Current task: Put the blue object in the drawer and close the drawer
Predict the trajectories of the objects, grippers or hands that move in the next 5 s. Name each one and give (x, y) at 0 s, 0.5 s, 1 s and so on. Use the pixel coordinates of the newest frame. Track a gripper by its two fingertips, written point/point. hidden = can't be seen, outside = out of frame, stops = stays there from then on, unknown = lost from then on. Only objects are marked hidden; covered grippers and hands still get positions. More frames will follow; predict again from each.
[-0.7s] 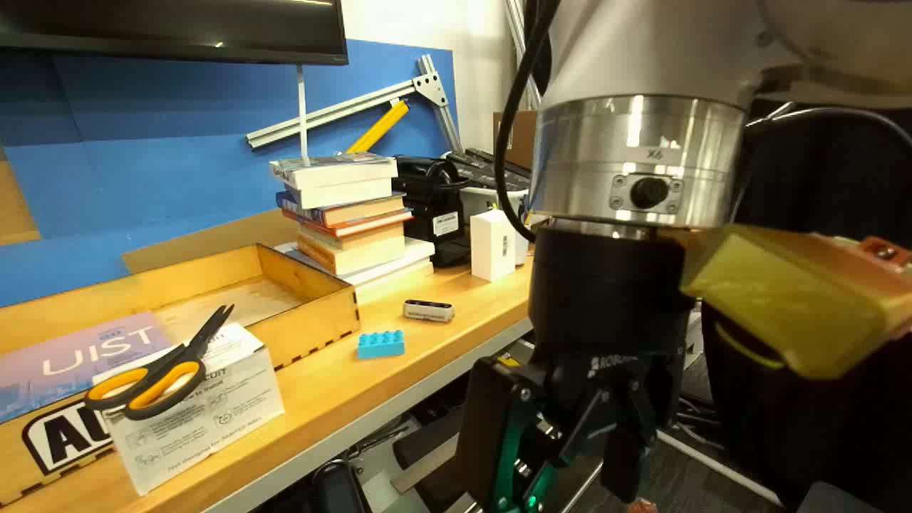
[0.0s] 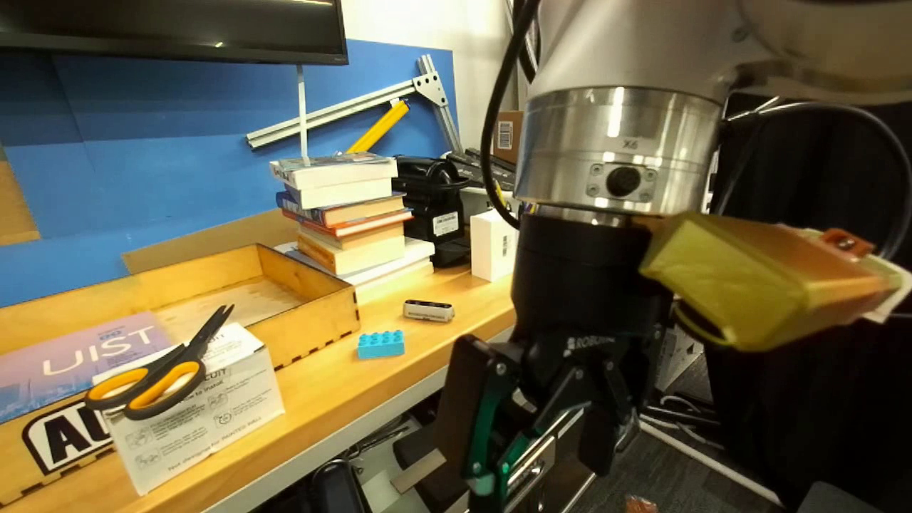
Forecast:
blue toy brick: (380, 343) (380, 343) (380, 343) (380, 343) (380, 343) (378, 342) (374, 340) (376, 340) (403, 349) (429, 359) (441, 408)
gripper: (592, 465)/outside (465, 349)/(380, 369) (412, 321)/(337, 337) (421, 295)/(351, 308) (434, 310)/(365, 324) (424, 330)/(359, 341) (417, 325)/(358, 337) (394, 331)/(345, 339) (399, 334)/(350, 339) (448, 348)/(396, 352) (482, 399)/(426, 402)

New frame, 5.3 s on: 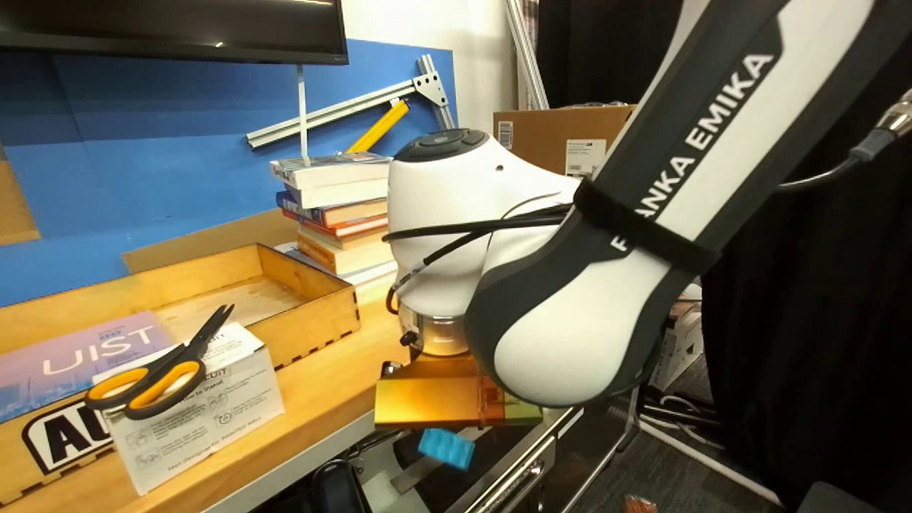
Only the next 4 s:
blue toy brick: (446, 447) (450, 447) hidden (462, 456) (458, 453) (433, 430) hidden hidden hidden
black drawer with metal handle: (473, 443) (473, 443) (478, 449) (482, 453) (478, 452) (449, 442) (423, 437) (415, 433) (415, 433)
gripper: (476, 423)/(416, 426) (493, 423)/(424, 427) (542, 474)/(471, 495) (589, 439)/(526, 467) (593, 470)/(536, 510) (551, 466)/(491, 493) (497, 429)/(438, 445) (479, 425)/(419, 437) (460, 365)/(394, 376)

